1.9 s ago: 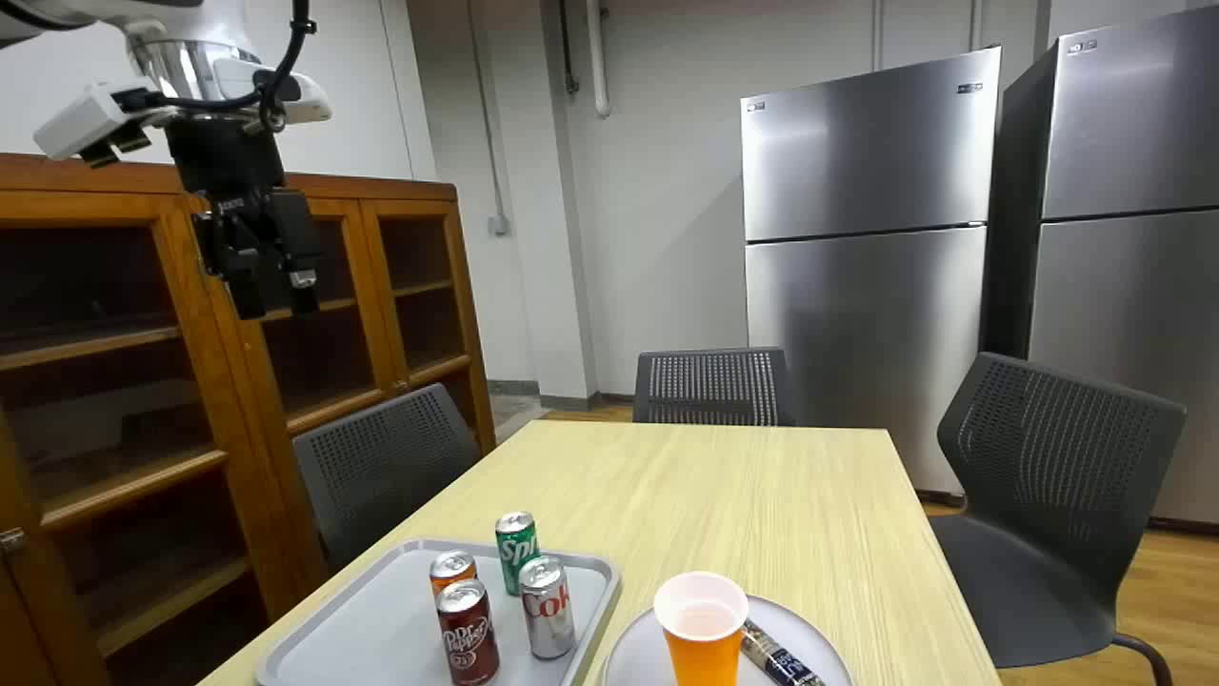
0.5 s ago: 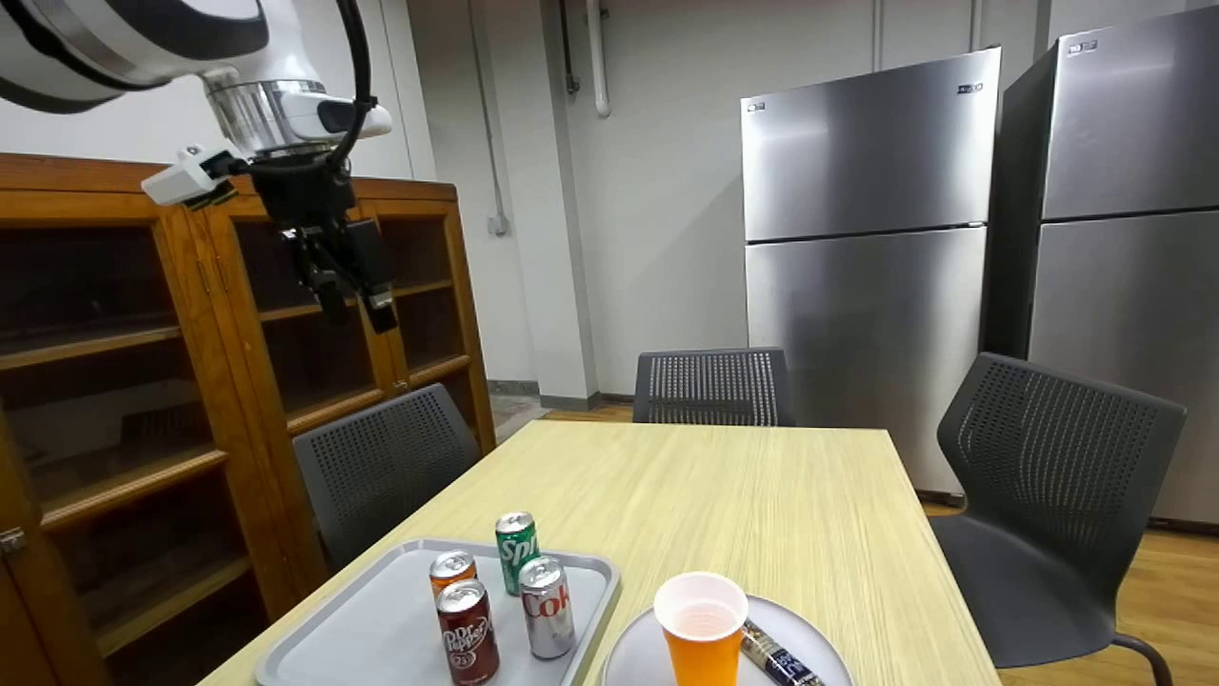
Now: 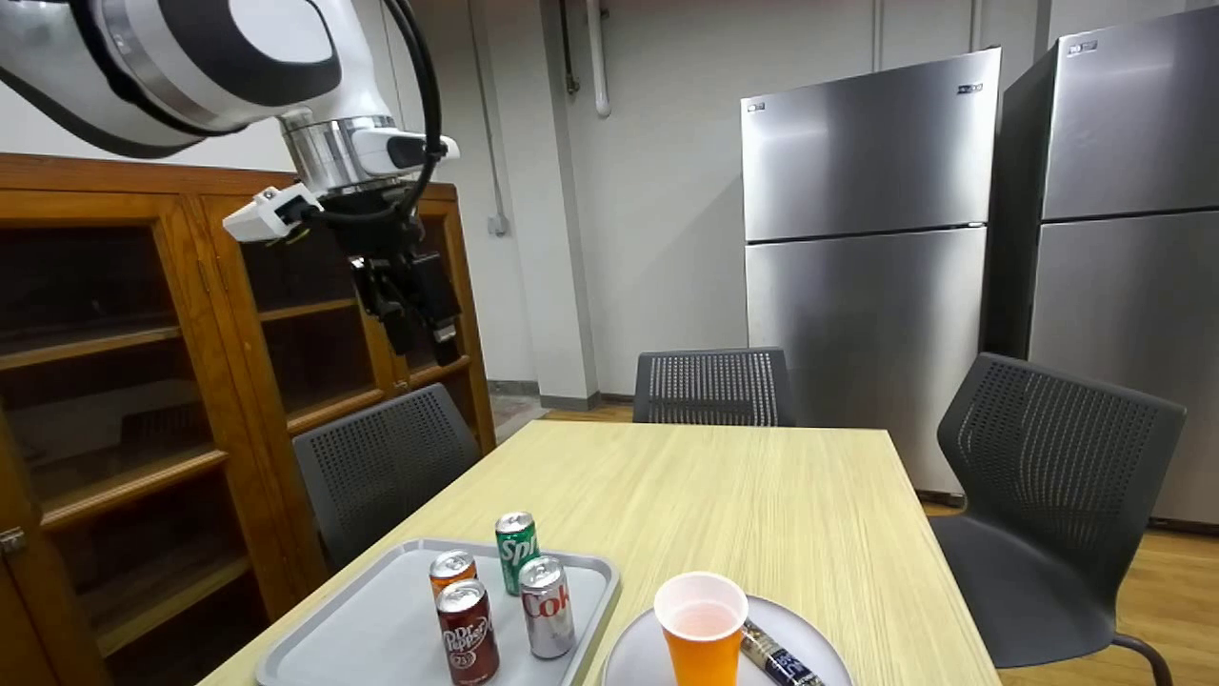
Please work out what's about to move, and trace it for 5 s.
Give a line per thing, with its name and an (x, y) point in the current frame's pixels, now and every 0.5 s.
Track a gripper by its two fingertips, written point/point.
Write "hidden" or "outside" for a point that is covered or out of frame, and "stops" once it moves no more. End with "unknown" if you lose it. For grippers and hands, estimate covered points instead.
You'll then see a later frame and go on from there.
orange plastic cup: (703, 638) (703, 638) (703, 638) (703, 638) (703, 638) (703, 638) (703, 638) (703, 639) (708, 638) (706, 617) (691, 577)
gripper: (453, 360)/(408, 352) (502, 399)/(459, 384) (544, 449)/(503, 427) (587, 503)/(547, 475) (631, 553)/(595, 519) (678, 577)/(644, 541) (694, 601)/(662, 568) (702, 613)/(673, 581) (704, 616)/(692, 602) (702, 599)/(701, 599) (685, 545)/(684, 544)

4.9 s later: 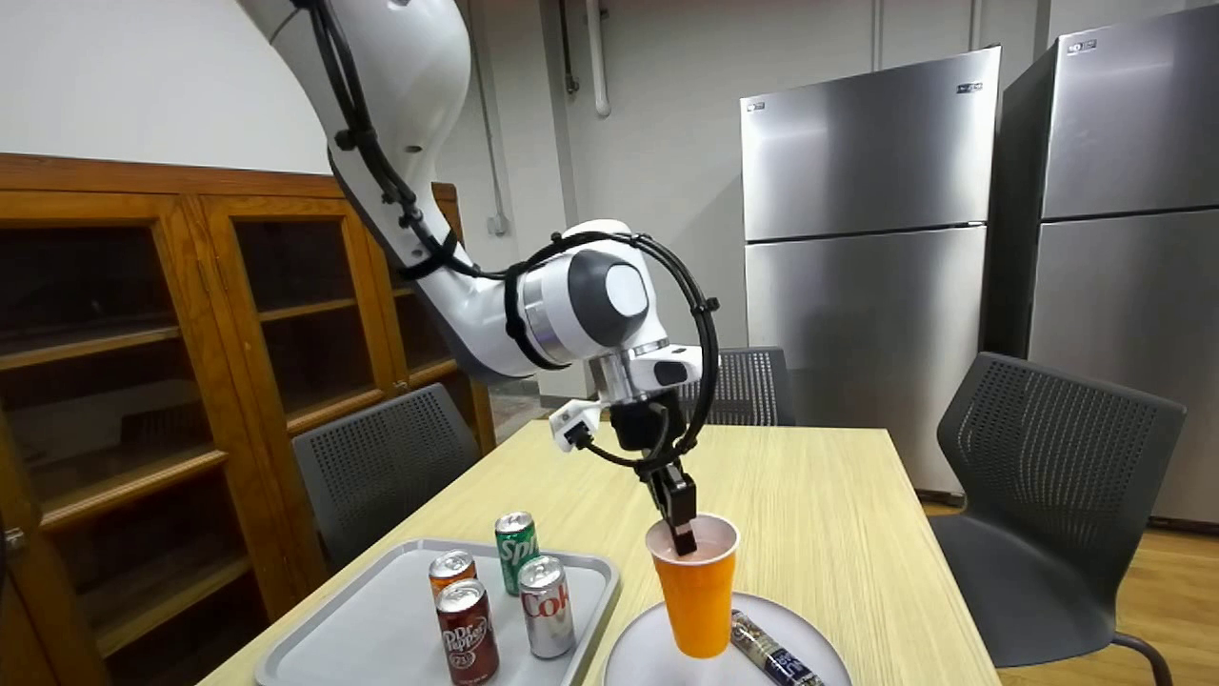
orange plastic cup: (695, 581) (666, 547) (636, 513) (625, 498) (629, 503) (635, 512) (642, 525) (644, 534) (654, 540) stops
gripper: (689, 553)/(688, 552) (645, 498)/(644, 498) (619, 478)/(618, 477) (624, 475)/(624, 474) (627, 479)/(627, 479) (638, 490)/(638, 489) (645, 503)/(645, 503) (647, 511)/(647, 510) (648, 517)/(648, 513) (642, 515)/(641, 498) (629, 482)/(629, 460)

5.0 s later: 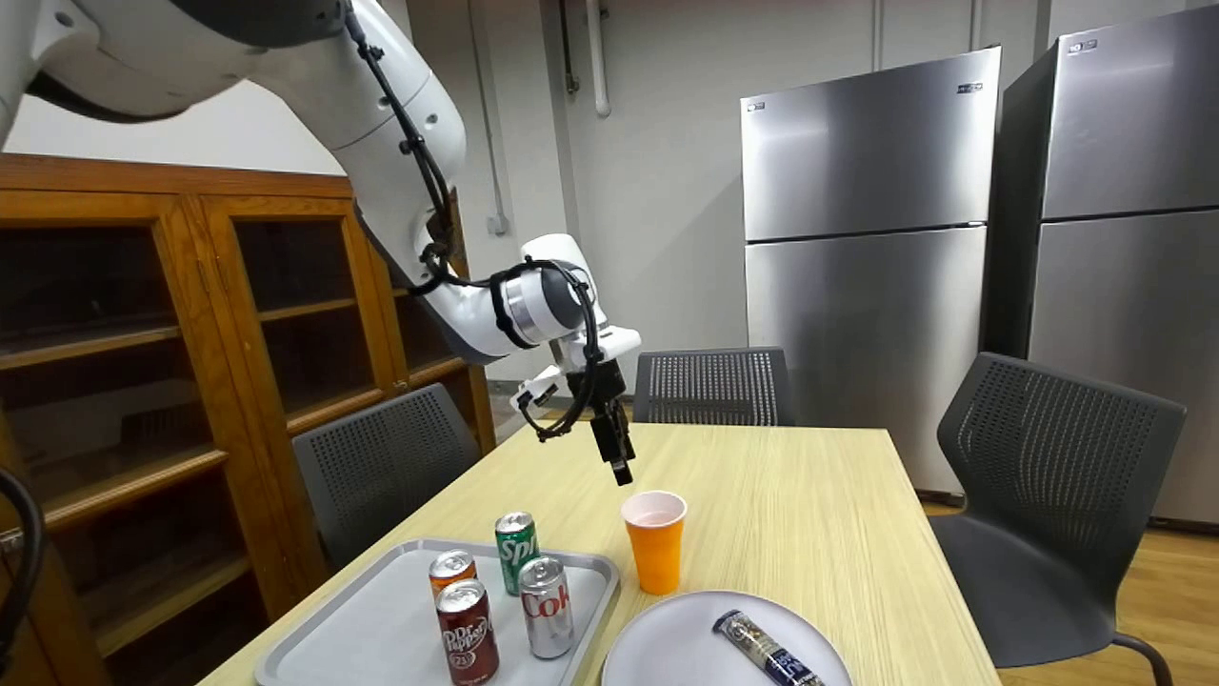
gripper: (629, 482)/(629, 460) (636, 469)/(630, 448) (667, 498)/(655, 477) (693, 526)/(679, 502) (693, 526)/(679, 502) (693, 526)/(679, 502) (696, 543)/(688, 514) (730, 576)/(730, 539) (749, 597)/(754, 556) (755, 616)/(763, 575) (767, 642)/(774, 599)

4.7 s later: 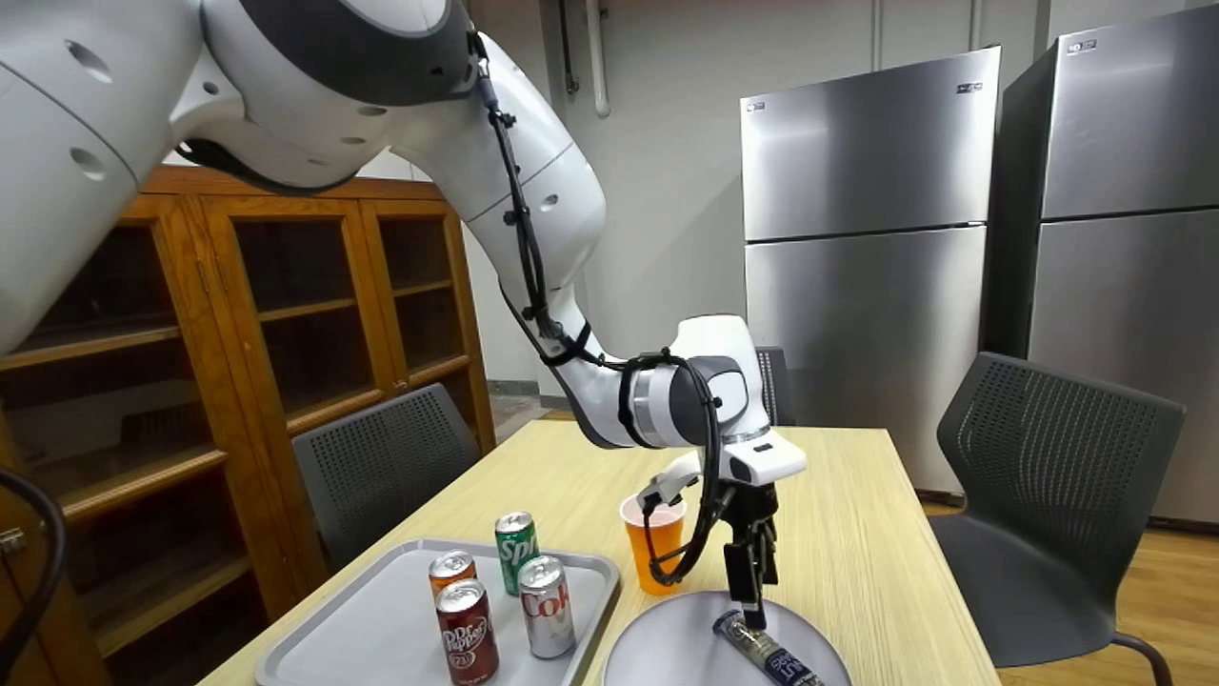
blue wrapped snack bar: (769, 656) (769, 656) (769, 656) (770, 655) (776, 642) (782, 629) (787, 610) (794, 569) (789, 545) (787, 547) (787, 560)
gripper: (761, 627)/(769, 586) (767, 653)/(774, 610) (767, 666)/(775, 622) (766, 671)/(773, 627) (770, 668)/(774, 640) (773, 658)/(775, 644) (784, 621)/(784, 607) (792, 581)/(789, 569) (788, 556)/(784, 544) stops

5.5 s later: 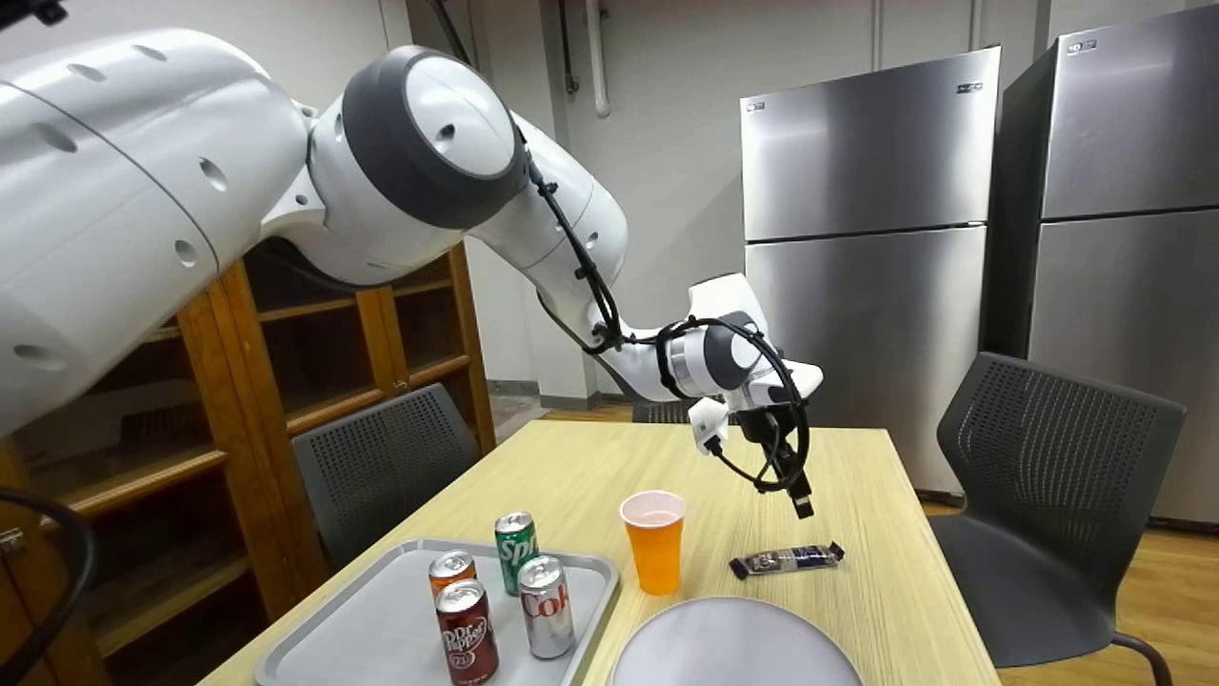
gripper: (809, 517)/(788, 489) (812, 470)/(779, 446) (776, 453)/(732, 433) (722, 459)/(675, 441) (651, 459)/(603, 444) (587, 460)/(540, 451) (538, 470)/(492, 463) (519, 480)/(475, 473) (514, 507)/(471, 500) (515, 526)/(472, 518) (518, 534)/(479, 523)

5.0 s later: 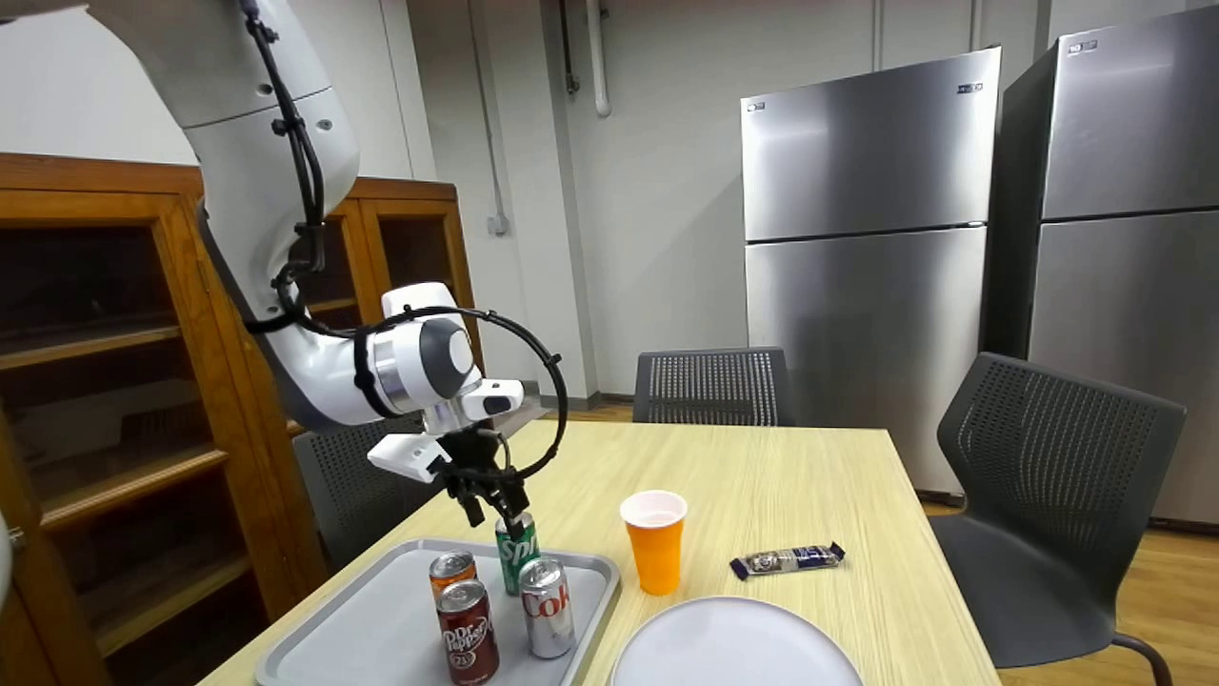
green Sprite can: (520, 554) (520, 554) (518, 554) (519, 550) (531, 532) (559, 528) (586, 523) (615, 523) (649, 537) (666, 550) (683, 562)
gripper: (518, 534)/(479, 523) (525, 539)/(488, 525) (531, 539)/(498, 526) (532, 539)/(508, 530) (545, 521)/(521, 513) (566, 505)/(541, 496) (597, 506)/(570, 496) (632, 513)/(602, 502) (668, 528)/(637, 515) (684, 543)/(651, 529) (703, 554)/(669, 538)

